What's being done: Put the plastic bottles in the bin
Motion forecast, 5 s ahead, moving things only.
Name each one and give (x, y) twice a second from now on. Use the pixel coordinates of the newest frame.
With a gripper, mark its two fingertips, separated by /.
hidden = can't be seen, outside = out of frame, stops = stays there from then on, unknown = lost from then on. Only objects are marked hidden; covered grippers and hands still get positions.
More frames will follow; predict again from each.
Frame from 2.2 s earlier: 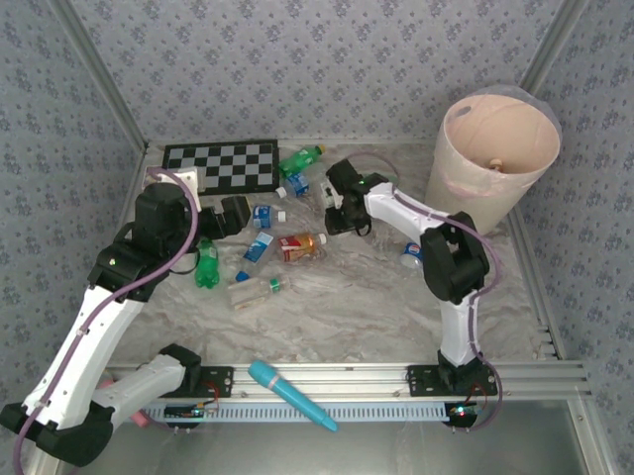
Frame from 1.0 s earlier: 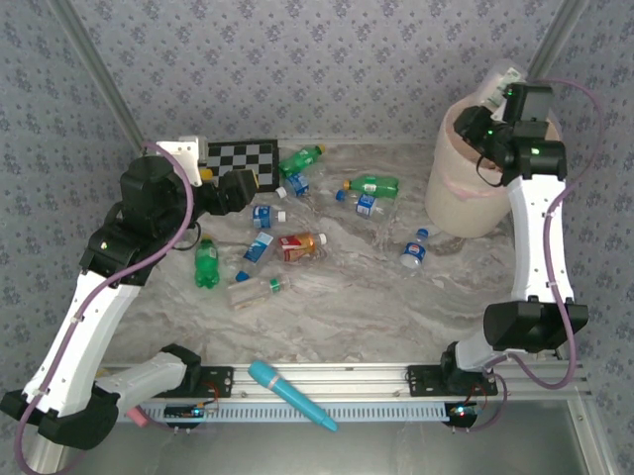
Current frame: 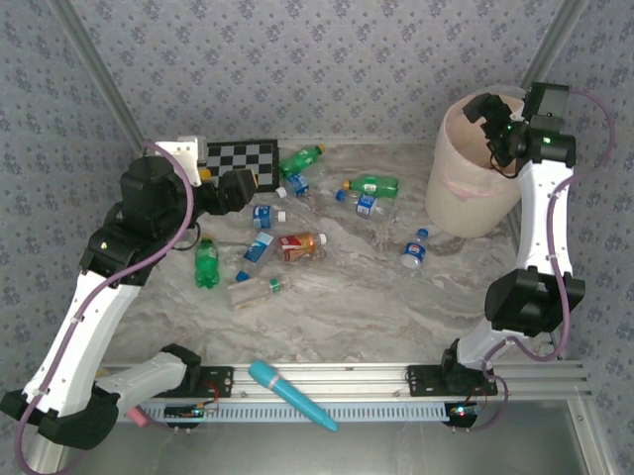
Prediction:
clear bottle with green cap: (253, 292) (253, 292) (253, 292) (253, 292) (253, 292) (253, 292) (274, 288) (283, 282) (283, 282) hidden hidden
robot's left gripper: (209, 174)/(248, 173) (213, 187)/(251, 186) (219, 214)/(255, 210) (209, 253)/(242, 238) (200, 296)/(229, 272) (223, 291)/(254, 272) (256, 300)/(287, 285) (259, 288)/(295, 283) (263, 273)/(296, 285) (274, 288)/(304, 300) (276, 296)/(294, 303)
robot's right gripper: (470, 111)/(491, 143) (450, 109)/(476, 137) (394, 142)/(427, 161) (341, 200)/(376, 199) (318, 219)/(351, 210) (333, 222)/(366, 211) (343, 217)/(377, 207) (359, 221)/(392, 213) (369, 220)/(402, 214) (375, 217)/(408, 213) (375, 214)/(408, 212)

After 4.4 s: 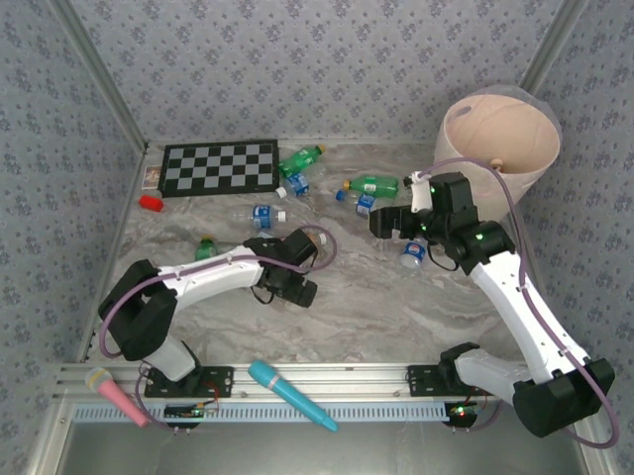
clear bottle with green cap: hidden hidden hidden (326, 247) (333, 243) (342, 238) (356, 223) (392, 171) (450, 133) (491, 129) (492, 141)
robot's left gripper: (273, 283)/(304, 296) (275, 294)/(298, 302) (283, 292)/(299, 299) (310, 259)/(327, 267) (320, 255)/(337, 264) (322, 252)/(340, 262) (317, 236)/(352, 254) (272, 205)/(311, 216) (252, 204)/(290, 211) (246, 202)/(284, 208) (238, 200)/(277, 204)
robot's right gripper: (373, 218)/(407, 214) (374, 215)/(408, 211) (374, 211)/(405, 212) (362, 207)/(377, 211) (345, 208)/(357, 216) (345, 207)/(351, 212) (367, 193)/(373, 199) (412, 130)/(420, 137) (497, 96)/(507, 108) (534, 90)/(548, 102) (506, 91)/(543, 113)

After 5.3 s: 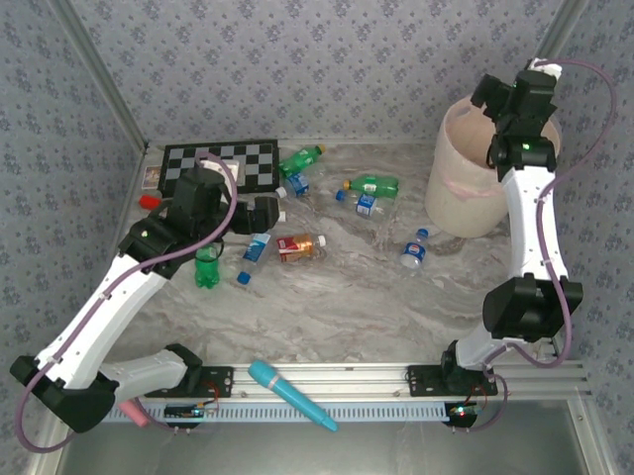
square bottle with blue label and cap: (256, 254) (256, 254) (257, 253) (258, 252) (256, 254) (253, 249) (250, 231) (266, 189) (280, 191) (284, 190) (308, 176)
robot's left gripper: (231, 202)/(270, 204) (211, 222)/(248, 217) (220, 260)/(249, 256) (233, 274)/(254, 271) (246, 277)/(263, 275) (247, 280)/(256, 279) (246, 265)/(254, 265) (260, 226)/(268, 227) (271, 224)/(278, 226) (273, 224)/(280, 226) (254, 216)/(290, 225)
robot's right gripper: (493, 83)/(532, 103) (423, 96)/(466, 104) (384, 126)/(425, 127) (383, 126)/(424, 127) (383, 129)/(424, 130) (381, 130)/(422, 131) (370, 133)/(407, 134) (326, 146)/(348, 148) (284, 165)/(301, 168) (275, 172)/(286, 174) (297, 155)/(308, 159)

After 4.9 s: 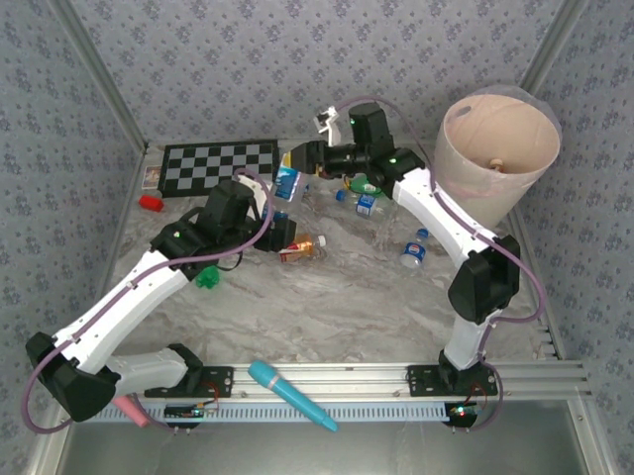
square bottle with blue label and cap: (289, 184) (381, 146) (472, 123) (520, 125) (513, 124) (498, 136) stops
green soda bottle: (206, 263) (206, 263) (206, 263) (206, 263) (206, 263) (206, 263) (206, 263) (206, 263) (206, 263) (209, 264) (217, 247)
robot's left gripper: (259, 218)/(289, 226) (248, 212)/(286, 220) (251, 208)/(289, 216) (252, 208)/(290, 217) (248, 212)/(287, 220) (237, 209)/(276, 213) (209, 220)/(247, 216) (184, 256)/(216, 244) (193, 274)/(220, 262) (201, 274)/(218, 267) (209, 255)/(225, 249)
robot's right gripper: (286, 162)/(297, 165) (376, 116)/(388, 123) (495, 97)/(509, 110) (554, 103)/(567, 121) (536, 89)/(553, 118) (517, 84)/(543, 116) (472, 95)/(506, 119) (412, 107)/(450, 120) (393, 112)/(432, 121) (376, 118)/(415, 123) (357, 126)/(395, 126)

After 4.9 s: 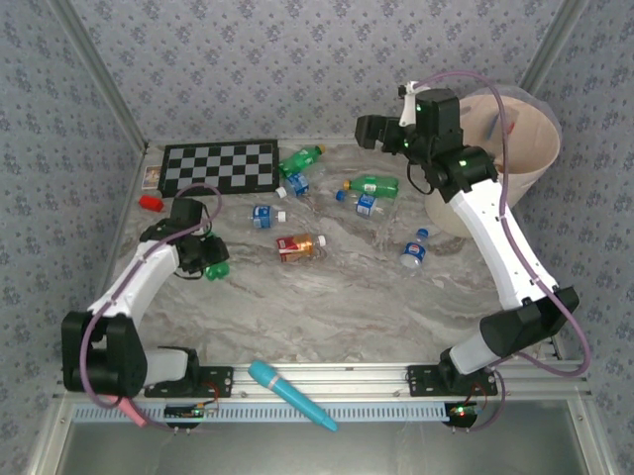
green soda bottle: (211, 253) (242, 220) (272, 192) (286, 193) (292, 192) (327, 182) (371, 169) (417, 155) (464, 142) hidden hidden
robot's left gripper: (204, 263)/(220, 256) (235, 224)/(252, 222) (260, 204)/(276, 207) (276, 203)/(292, 209) (274, 203)/(296, 211) (254, 200)/(292, 206) (237, 199)/(277, 200) (250, 197)/(287, 198) (252, 198)/(288, 200) stops
robot's right gripper: (363, 124)/(401, 126) (337, 125)/(371, 119) (306, 139)/(320, 136) (284, 152)/(296, 150) (287, 156)/(292, 156) (327, 149)/(333, 148) (388, 125)/(396, 126) (484, 92)/(495, 96) (522, 95)/(533, 100) (484, 96)/(526, 110) (459, 112)/(505, 121)

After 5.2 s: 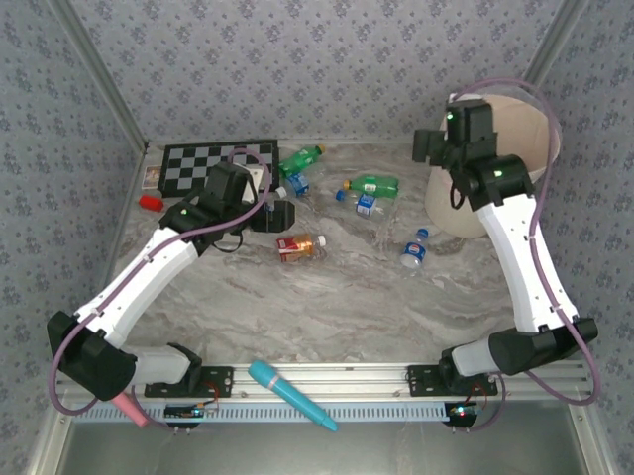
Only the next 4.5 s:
Pepsi bottle with blue cap: (413, 253) (413, 253) (413, 253) (411, 252) (405, 248) (395, 237) (404, 180) (455, 131) (506, 121) (500, 125)
robot's left gripper: (253, 210)/(288, 212) (264, 214)/(296, 215) (266, 215)/(297, 217) (263, 217)/(294, 219) (259, 217)/(290, 219) (255, 219)/(287, 221) (251, 214)/(283, 216) (253, 212)/(285, 214) (256, 202)/(286, 205) (253, 200)/(285, 203)
robot's right gripper: (428, 139)/(474, 141) (401, 211)/(441, 214) (406, 240)/(435, 251) (405, 247)/(429, 258) (402, 252)/(421, 259) (389, 236)/(406, 240) (391, 172)/(410, 176) (452, 125)/(470, 133) (511, 115)/(522, 130) (500, 110)/(512, 127)

